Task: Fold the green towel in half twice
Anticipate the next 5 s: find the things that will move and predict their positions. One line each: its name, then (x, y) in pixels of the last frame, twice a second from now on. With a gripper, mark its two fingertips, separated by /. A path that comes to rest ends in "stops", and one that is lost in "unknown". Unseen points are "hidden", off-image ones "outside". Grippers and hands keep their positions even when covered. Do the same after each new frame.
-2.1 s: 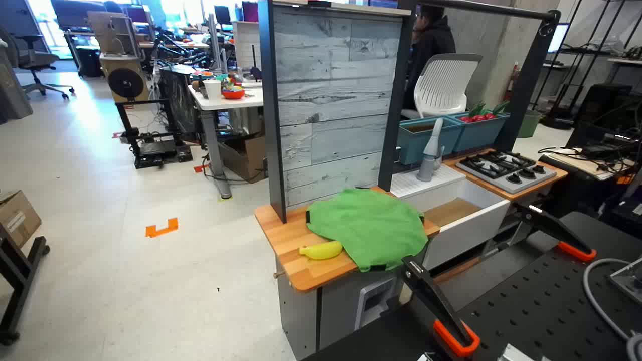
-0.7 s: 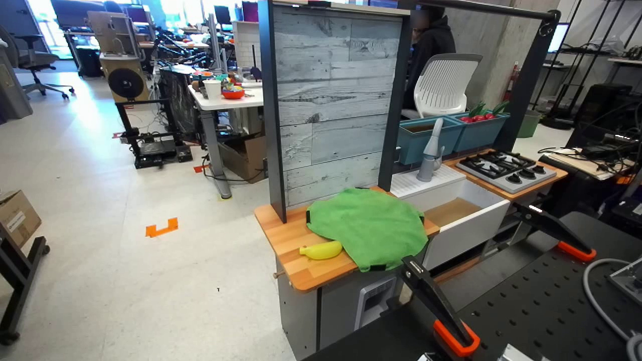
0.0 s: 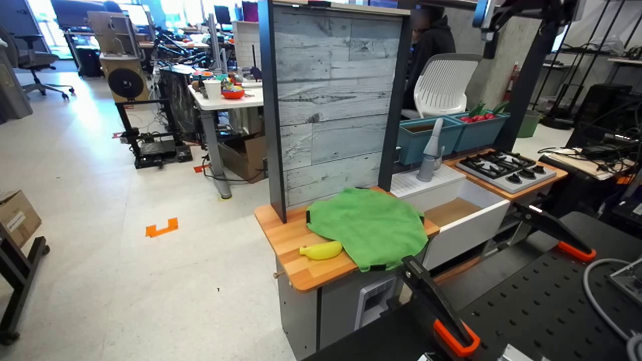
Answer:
green towel: (369, 227) (369, 227) (369, 227) (369, 227) (369, 227) (369, 227) (369, 227) (373, 226) (379, 225) stops
gripper: (544, 53)/(493, 58) (485, 108)/(442, 113) (460, 150)/(423, 154) (458, 150)/(421, 155) (452, 177)/(416, 183) (459, 206)/(423, 210) (447, 212)/(413, 214) (439, 218)/(408, 220) (427, 219)/(414, 220) (424, 218)/(422, 219) (423, 218)/(421, 218)

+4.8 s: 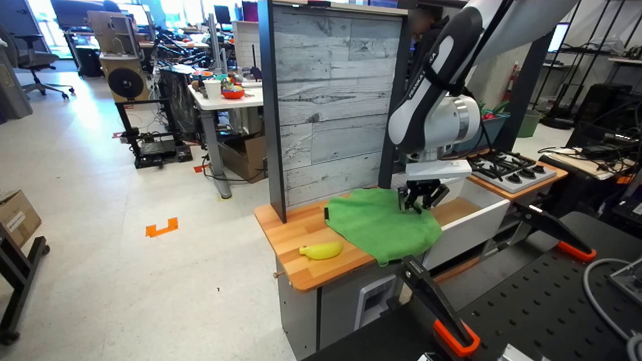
green towel: (385, 224) (383, 224) (381, 224) (374, 221) (365, 222) (359, 222) (354, 223) (353, 224) (353, 224) (355, 224) (358, 222)
gripper: (423, 218)/(421, 218) (422, 216)/(420, 216) (412, 206)/(410, 206) (393, 187)/(391, 188) (365, 191)/(363, 191) (350, 195)/(347, 195) (339, 207)/(337, 207) (341, 213)/(333, 214) (354, 211)/(329, 213) (358, 210)/(327, 213) (369, 202)/(338, 205)

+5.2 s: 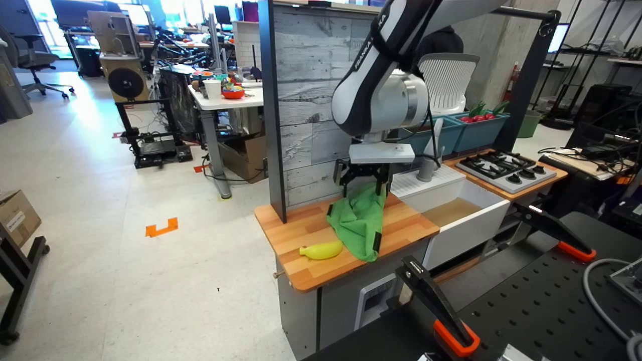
gripper: (376, 194)/(346, 196) (392, 183)/(360, 185) (392, 184)/(361, 187) (388, 191)/(358, 197) (381, 204)/(354, 214) (379, 206)/(352, 215) (382, 212)/(355, 222) (390, 224)/(367, 238) (381, 231)/(373, 236) (371, 236)/(371, 236) (370, 230)/(370, 230)

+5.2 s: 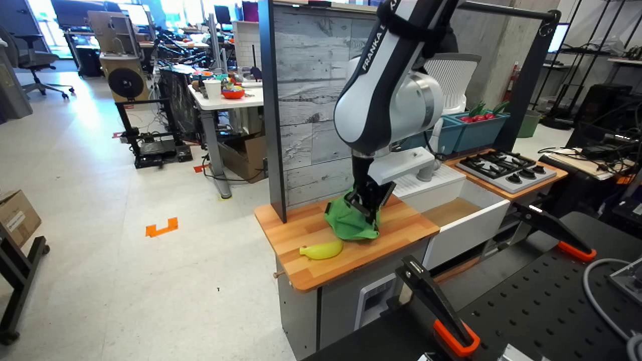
green towel: (353, 216) (361, 204) (366, 201) (370, 201) (371, 208) (371, 209) (369, 208) (363, 211) (357, 214) (352, 213) (352, 211)
gripper: (371, 222)/(371, 222) (382, 191)/(381, 191) (391, 165)/(390, 165) (383, 168)/(383, 168) (382, 191)/(382, 191) (380, 205)/(378, 205) (386, 203)/(368, 206) (385, 205)/(356, 211) (383, 206)/(355, 212) (384, 202)/(354, 206) (395, 197)/(363, 198)

